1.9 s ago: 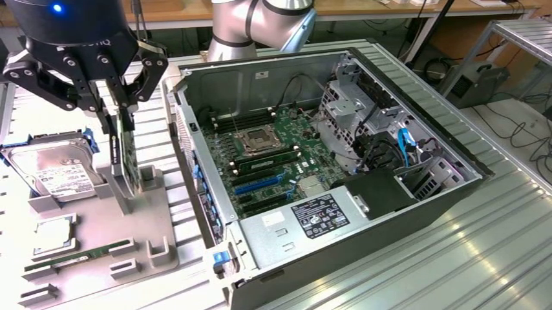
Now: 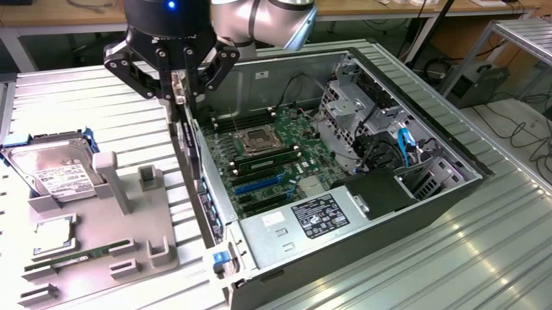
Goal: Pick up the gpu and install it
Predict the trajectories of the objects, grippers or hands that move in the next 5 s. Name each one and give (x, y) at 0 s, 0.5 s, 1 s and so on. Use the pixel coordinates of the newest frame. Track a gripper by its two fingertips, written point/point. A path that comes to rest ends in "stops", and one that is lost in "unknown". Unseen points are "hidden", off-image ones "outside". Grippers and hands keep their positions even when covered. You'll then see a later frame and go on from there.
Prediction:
graphics card: (187, 128) (209, 126) (212, 125) (214, 125) (216, 125) (219, 124) (222, 124) (225, 124) (227, 124) stops
gripper: (192, 113)/(178, 114) (212, 109)/(199, 111) (215, 108)/(202, 110) (217, 108)/(205, 110) (219, 108)/(206, 110) (220, 108)/(208, 109) (224, 107)/(211, 109) (226, 107)/(214, 108) (229, 106)/(216, 108) stops

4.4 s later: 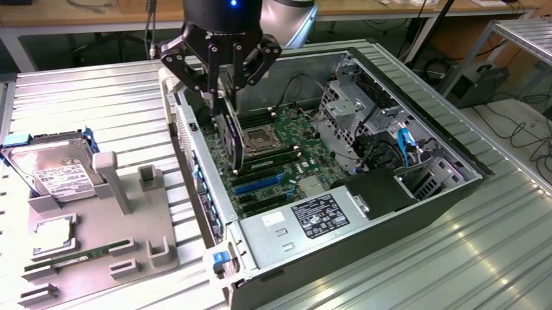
graphics card: (228, 123) (230, 123) (233, 122) (234, 122) (236, 122) (237, 122) (239, 122) (240, 122) (242, 120) stops
gripper: (230, 106)/(217, 108) (232, 106)/(219, 108) (234, 106)/(222, 108) (235, 106)/(223, 108) (237, 106)/(224, 107) (238, 105)/(226, 107) (240, 105)/(227, 107) (241, 105)/(229, 107) (243, 104)/(231, 106) stops

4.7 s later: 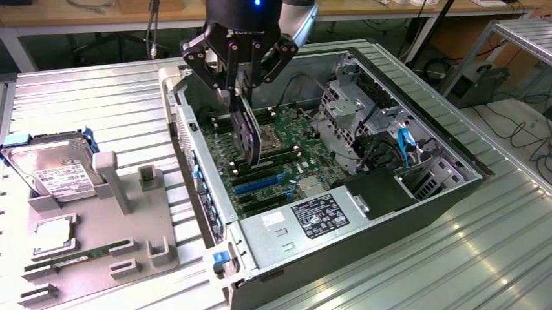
graphics card: (244, 120) (247, 120) (250, 119) (252, 119) (254, 119) (255, 118) (257, 118) (259, 118) (262, 119) stops
gripper: (245, 104)/(233, 106) (247, 104)/(235, 105) (250, 103)/(238, 105) (252, 103)/(240, 105) (254, 103)/(242, 105) (255, 103)/(244, 104) (257, 103)/(245, 104) (259, 103)/(248, 105) (262, 104)/(250, 105) (264, 105)/(252, 107) (266, 107)/(255, 109)

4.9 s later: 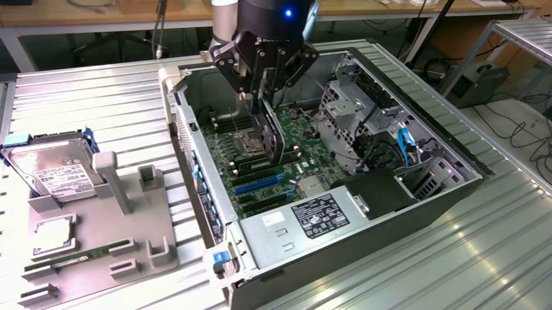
graphics card: (266, 121) (269, 121) (272, 121) (275, 121) (278, 121) (280, 121) (281, 121) (283, 122) stops
gripper: (265, 107)/(254, 108) (268, 108)/(257, 109) (271, 108)/(260, 109) (274, 108)/(264, 109) (277, 108)/(267, 109) (280, 108)/(269, 110) (281, 109)/(270, 110) (282, 109)/(272, 111) (283, 110)/(273, 111) stops

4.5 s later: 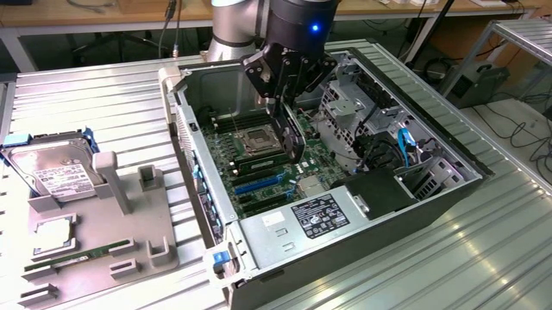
graphics card: (285, 122) (287, 121) (288, 119) (290, 118) (291, 117) (293, 116) (295, 115) (297, 114) (299, 112) stops
gripper: (285, 110)/(275, 112) (286, 110)/(276, 112) (287, 109)/(277, 110) (289, 107)/(279, 108) (291, 106)/(281, 107) (293, 106)/(283, 107) (295, 105)/(286, 107) (297, 105)/(288, 106) (300, 103)/(291, 105) stops

